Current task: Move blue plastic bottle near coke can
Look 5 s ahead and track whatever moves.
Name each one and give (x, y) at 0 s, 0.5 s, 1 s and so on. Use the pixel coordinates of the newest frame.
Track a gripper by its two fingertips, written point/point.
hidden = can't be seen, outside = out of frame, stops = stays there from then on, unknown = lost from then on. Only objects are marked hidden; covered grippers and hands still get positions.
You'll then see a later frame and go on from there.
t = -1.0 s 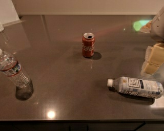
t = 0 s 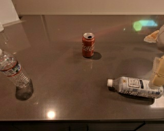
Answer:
blue-labelled plastic tea bottle: (136, 88) (136, 88) (136, 88) (136, 88) (136, 88) (136, 88) (134, 80) (129, 68) (122, 57) (114, 56) (108, 57)
robot gripper: (144, 40)/(151, 87) (145, 50)/(154, 99) (143, 59)/(155, 107) (140, 64)/(151, 109) (136, 71)/(147, 107) (136, 79)/(141, 98) (134, 73)/(138, 88) (129, 61)/(134, 75) (122, 51)/(126, 63) (114, 50)/(118, 62) (108, 51)/(112, 62)

